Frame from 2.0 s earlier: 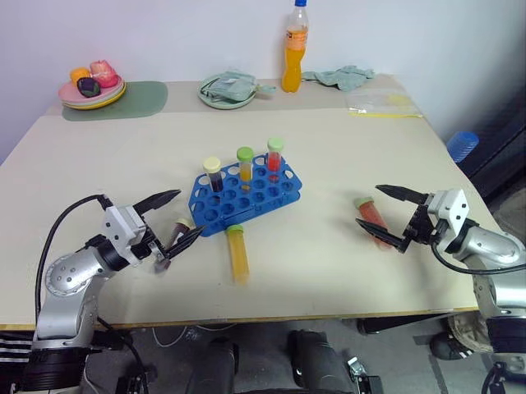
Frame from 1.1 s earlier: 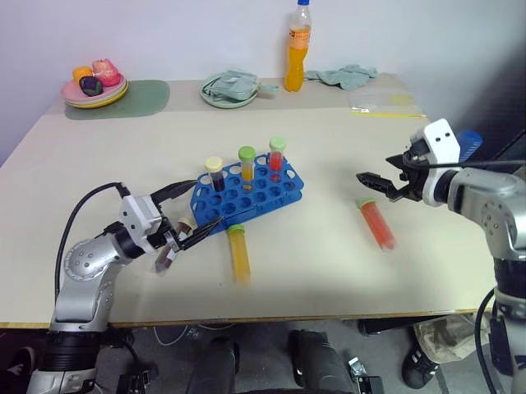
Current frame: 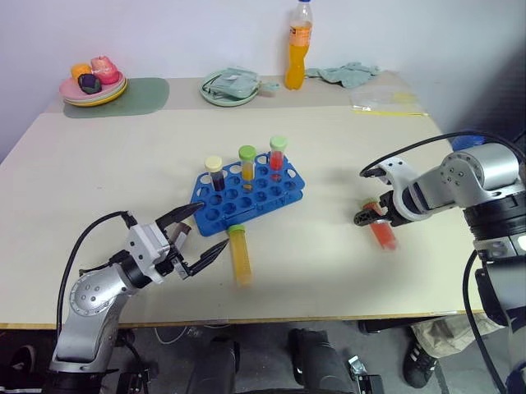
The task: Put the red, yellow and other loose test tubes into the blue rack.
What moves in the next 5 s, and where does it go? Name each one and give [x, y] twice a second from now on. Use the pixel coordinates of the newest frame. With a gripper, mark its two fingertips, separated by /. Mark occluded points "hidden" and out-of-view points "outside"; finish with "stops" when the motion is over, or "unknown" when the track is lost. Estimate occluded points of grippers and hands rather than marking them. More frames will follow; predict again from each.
red test tube with light green cap: [379, 223] [377, 222] [372, 218] [360, 198] [322, 164] [282, 163] [272, 166] [274, 170] [277, 178] [277, 177] [284, 177]
yellow test tube with green cap: [240, 255] [238, 255] [238, 256] [237, 256] [234, 257] [230, 257] [229, 257] [229, 257] [229, 257] [229, 256] [234, 255]
dark brown test tube with cream cap: [173, 245] [172, 245] [170, 246] [170, 247] [166, 248] [162, 250] [161, 250] [161, 250] [161, 250] [162, 250] [168, 247]
blue test tube rack: [247, 194] [245, 195] [244, 195] [244, 195] [240, 196] [235, 196] [234, 196] [234, 196] [234, 196] [234, 196] [241, 195]
left gripper: [205, 203]/[229, 239] [201, 201]/[226, 236] [198, 192]/[223, 230] [197, 193]/[221, 232] [192, 191]/[217, 229] [187, 183]/[214, 220] [183, 185]/[209, 221] [182, 185]/[209, 221] [182, 184]/[209, 220] [185, 193]/[210, 229] [180, 212]/[205, 244]
right gripper: [379, 210]/[353, 219] [373, 212]/[364, 218] [370, 213]/[362, 218] [362, 195]/[352, 200] [328, 162]/[312, 168] [289, 160]/[273, 167] [279, 161]/[265, 169] [282, 160]/[264, 172] [289, 156]/[261, 176] [325, 176]/[302, 205] [326, 176]/[314, 214]

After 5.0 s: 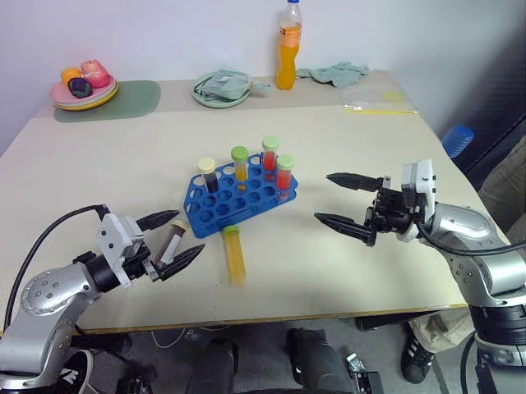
yellow test tube with green cap: [234, 255] [235, 255] [236, 255] [239, 254] [242, 254] [242, 254] [227, 244] [229, 226] [239, 206] [249, 187] [264, 178]
left gripper: [180, 212]/[205, 244] [194, 220]/[215, 242] [210, 229]/[227, 241] [229, 240]/[244, 246] [242, 239]/[260, 244] [246, 242]/[253, 245] [232, 234]/[239, 237] [233, 218]/[242, 224] [241, 196]/[252, 205] [250, 175]/[262, 187] [262, 165]/[277, 176]
right gripper: [326, 176]/[314, 214] [320, 178]/[310, 218] [315, 186]/[308, 225] [311, 195]/[308, 236] [313, 204]/[312, 245] [313, 204]/[311, 245] [314, 203]/[311, 243] [314, 201]/[311, 241] [319, 198]/[314, 238] [323, 195]/[316, 234] [326, 193]/[317, 231]

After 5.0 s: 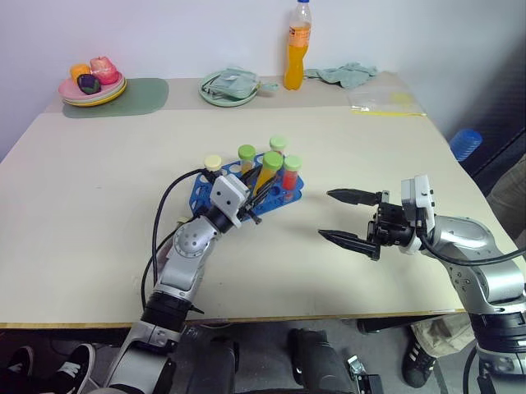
red test tube with light green cap: [290, 178] [292, 178] [288, 181] [288, 181] [287, 181] [280, 181] stops
yellow test tube with green cap: [264, 178] [265, 173] [259, 183] [257, 187] [256, 190] [248, 190] stops
dark brown test tube with cream cap: [173, 245] [174, 244] [173, 245] [173, 245] [173, 245] [166, 248] [167, 247] [167, 246] [162, 241] [158, 236] [164, 197]
blue test tube rack: [247, 194] [247, 194] [244, 194] [244, 194] [243, 194] [235, 195] stops
left gripper: [262, 165]/[277, 176] [263, 160]/[277, 172] [254, 172]/[269, 183] [224, 169]/[246, 187] [193, 167]/[224, 191] [154, 210]/[181, 221] [146, 241]/[167, 248] [163, 247]/[183, 255] [161, 241]/[175, 247] [160, 234]/[167, 239] [164, 197]/[174, 202]

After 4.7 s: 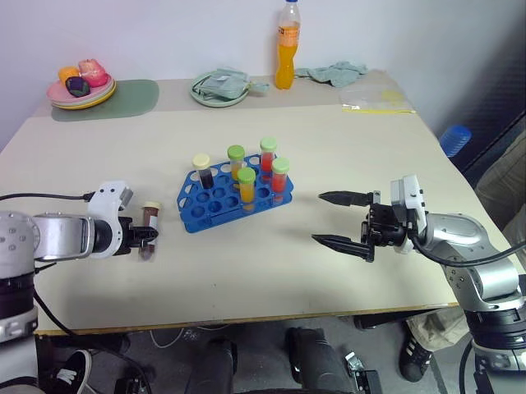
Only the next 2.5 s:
dark brown test tube with cream cap: [149, 231] [175, 174] [192, 158] [203, 171] [215, 183] [218, 193]
left gripper: [153, 231]/[159, 234] [172, 174]/[184, 180] [187, 159]/[202, 166] [199, 171]/[214, 178] [211, 184]/[225, 190] [182, 196]/[206, 212]
right gripper: [318, 195]/[311, 236] [321, 195]/[316, 237] [323, 195]/[318, 237] [325, 195]/[319, 237] stops

